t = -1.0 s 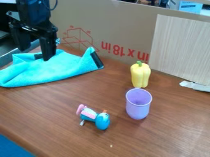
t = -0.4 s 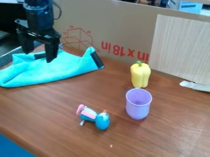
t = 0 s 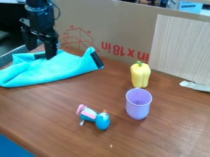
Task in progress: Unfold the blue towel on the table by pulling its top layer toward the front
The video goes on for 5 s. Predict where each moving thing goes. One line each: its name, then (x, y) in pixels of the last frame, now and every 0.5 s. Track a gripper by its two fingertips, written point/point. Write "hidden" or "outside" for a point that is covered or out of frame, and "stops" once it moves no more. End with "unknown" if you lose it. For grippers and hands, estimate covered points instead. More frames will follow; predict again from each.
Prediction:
blue towel: (49, 68) (49, 68) (49, 68) (49, 68) (49, 68) (49, 68) (49, 68) (50, 67) (52, 69) (53, 71) (56, 79)
black robot gripper: (31, 49)/(50, 59) (31, 51)/(45, 61) (31, 51)/(42, 63) (31, 49)/(43, 59) (31, 46)/(44, 58) (31, 48)/(44, 58) (32, 54)/(42, 61) (36, 58)/(40, 60) (39, 57)/(42, 59) (40, 64)/(42, 66) (42, 93)/(44, 95)

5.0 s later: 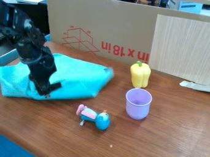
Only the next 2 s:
blue towel: (56, 79) (56, 85) (54, 85) (51, 90) (46, 96)
black robot gripper: (42, 93)/(44, 95) (42, 108)/(44, 110) (36, 103)/(37, 106) (29, 111)/(30, 113) (27, 98)/(28, 109)

